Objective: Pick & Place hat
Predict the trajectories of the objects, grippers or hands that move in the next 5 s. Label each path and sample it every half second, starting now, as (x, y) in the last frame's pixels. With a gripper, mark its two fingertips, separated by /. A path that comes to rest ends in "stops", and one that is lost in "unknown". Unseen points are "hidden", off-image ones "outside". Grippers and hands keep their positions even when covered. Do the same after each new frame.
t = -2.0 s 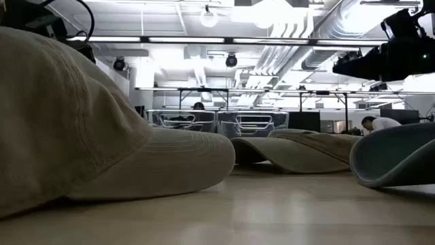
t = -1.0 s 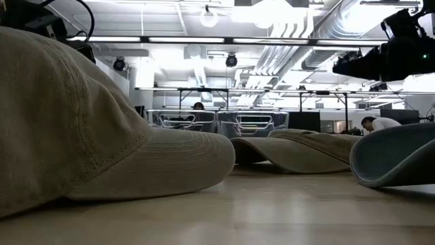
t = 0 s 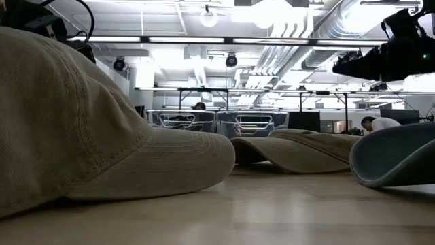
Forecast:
robot's right gripper: (333, 70)/(333, 70) (333, 70)/(333, 70) (333, 70)/(333, 70) (333, 70)/(333, 70) (333, 70)/(333, 70) (333, 64)/(333, 70) (347, 38)/(341, 50) (348, 24)/(345, 40) outside/(360, 6) outside outside

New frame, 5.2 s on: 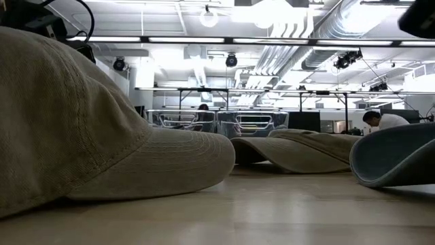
blue-grey baseball cap: (404, 155) (404, 155) (404, 155) (404, 155) (404, 155) (402, 153) (402, 140) (404, 122) (402, 81) (391, 48) (359, 37)
robot's right gripper: outside outside outside outside outside outside outside outside outside outside (386, 32)/(385, 32)

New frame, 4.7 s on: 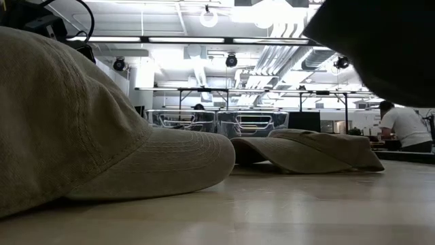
blue-grey baseball cap: (384, 42) (343, 33) (325, 37) (312, 44) (300, 52) (297, 56) (294, 63) (291, 70) (285, 80) (267, 99) (250, 119)
robot's right gripper: outside (359, 33)/(358, 33) (329, 42)/(329, 42) (318, 46)/(317, 46) (315, 58)/(314, 58) (319, 61)/(318, 61) (319, 62)/(318, 62) (319, 65)/(318, 65) (303, 79)/(302, 79) (276, 89)/(276, 89) (268, 103)/(268, 103)

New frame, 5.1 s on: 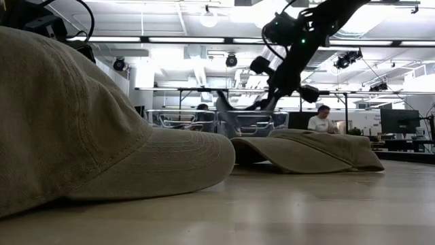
blue-grey baseball cap: (246, 122) (249, 130) (250, 134) (249, 134) (250, 135) (253, 135) (251, 135) stops
robot's right gripper: (268, 106)/(267, 105) (268, 112)/(264, 109) (267, 111)/(263, 107) (264, 107)/(261, 102) (272, 111)/(269, 107) (289, 112)/(285, 109) (295, 102)/(293, 99) (285, 94)/(289, 97) (279, 96)/(285, 100) (291, 84)/(295, 89) (324, 68)/(319, 73)

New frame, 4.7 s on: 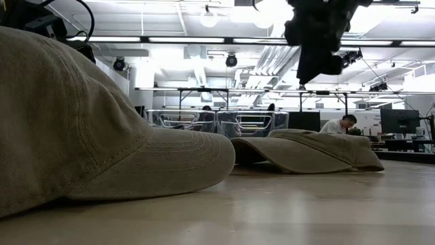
robot's right gripper: (299, 78)/(301, 83) (345, 68)/(338, 73) (361, 78)/(347, 80) (334, 92)/(312, 89) (308, 116)/(289, 109) (318, 127)/(302, 118) (322, 128)/(305, 124) (315, 130)/(298, 128) (310, 146)/(293, 143) (312, 157)/(297, 154) (304, 155)/(299, 154)

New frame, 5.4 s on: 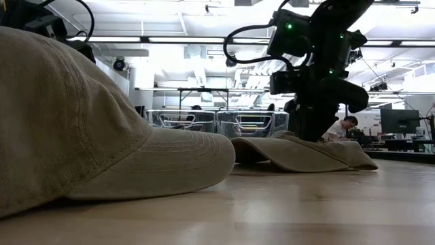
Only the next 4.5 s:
tan baseball cap: (304, 153) (298, 123) (290, 95) (282, 78) (279, 76) (279, 76) (268, 64) (242, 27) (242, 6) (237, 14)
robot's left gripper: (106, 81)/(106, 81) (106, 81)/(106, 81) (106, 81)/(106, 81) (106, 81)/(106, 81) (108, 82)/(108, 82) (111, 81)/(111, 81) (116, 77)/(116, 75) (126, 51)/(122, 28) (139, 33)/(134, 9) (182, 7)/outside
robot's right gripper: (302, 154)/(302, 154) (296, 114)/(296, 114) (290, 77)/(290, 77) (281, 61)/(281, 61) (281, 62)/(281, 62) (281, 62)/(281, 62) (272, 53)/(272, 53) (248, 10)/(248, 10) outside outside

